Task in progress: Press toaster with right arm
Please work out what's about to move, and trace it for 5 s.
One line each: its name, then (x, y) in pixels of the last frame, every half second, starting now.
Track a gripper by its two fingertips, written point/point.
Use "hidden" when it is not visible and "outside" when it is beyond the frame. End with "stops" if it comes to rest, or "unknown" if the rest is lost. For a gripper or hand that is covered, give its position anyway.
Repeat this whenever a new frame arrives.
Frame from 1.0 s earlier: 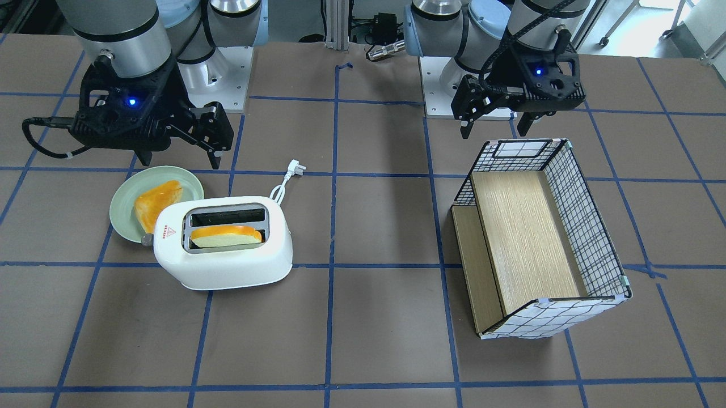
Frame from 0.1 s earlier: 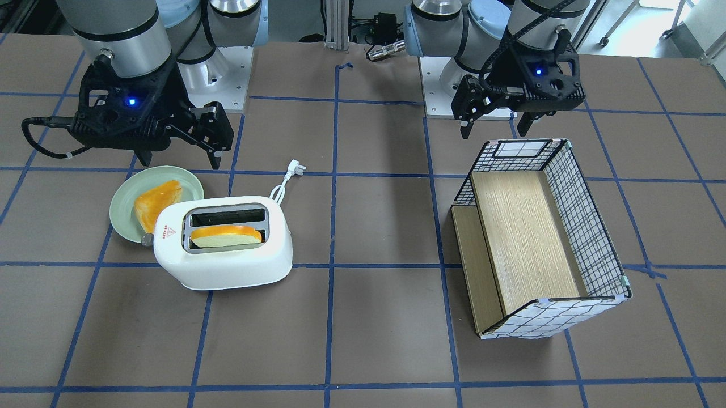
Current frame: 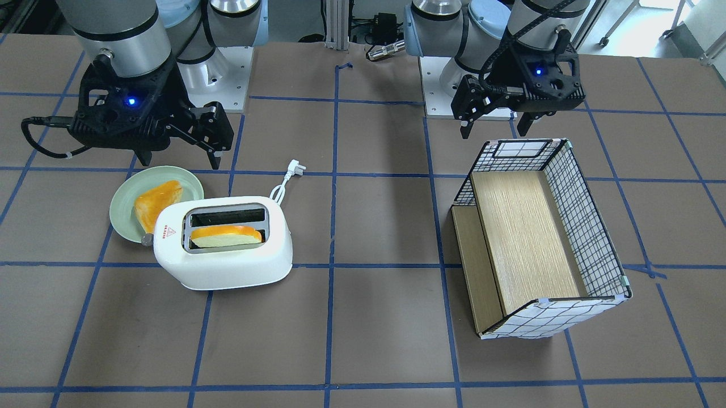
robot's right gripper: (215, 164)/(152, 161) (215, 165)/(152, 161) (215, 166)/(152, 162) (202, 172)/(157, 169) (151, 179)/(151, 179) (90, 193)/(90, 193) (87, 222)/(87, 222) (122, 241)/(122, 241) (141, 240)/(141, 240) (150, 239)/(150, 239) (150, 242)/(150, 242)

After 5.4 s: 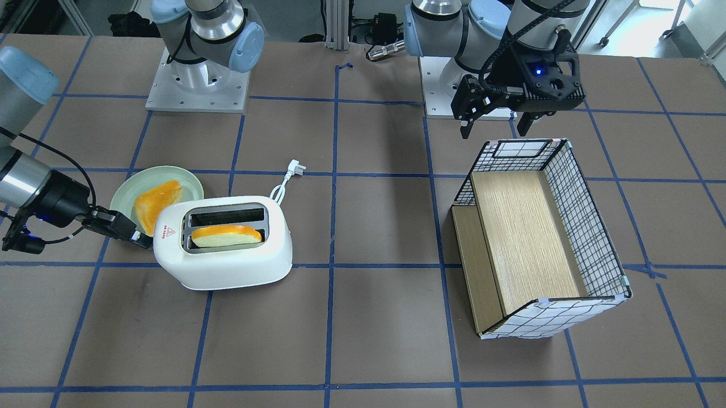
robot's right gripper: (150, 244)/(150, 244) (151, 246)/(150, 246) (152, 250)/(152, 250) (155, 253)/(155, 253) (157, 253)/(156, 253) (150, 252)/(150, 252) (136, 246)/(136, 246) (119, 233)/(119, 233) (100, 195)/(100, 195) (132, 155)/(132, 155) (161, 152)/(161, 152)

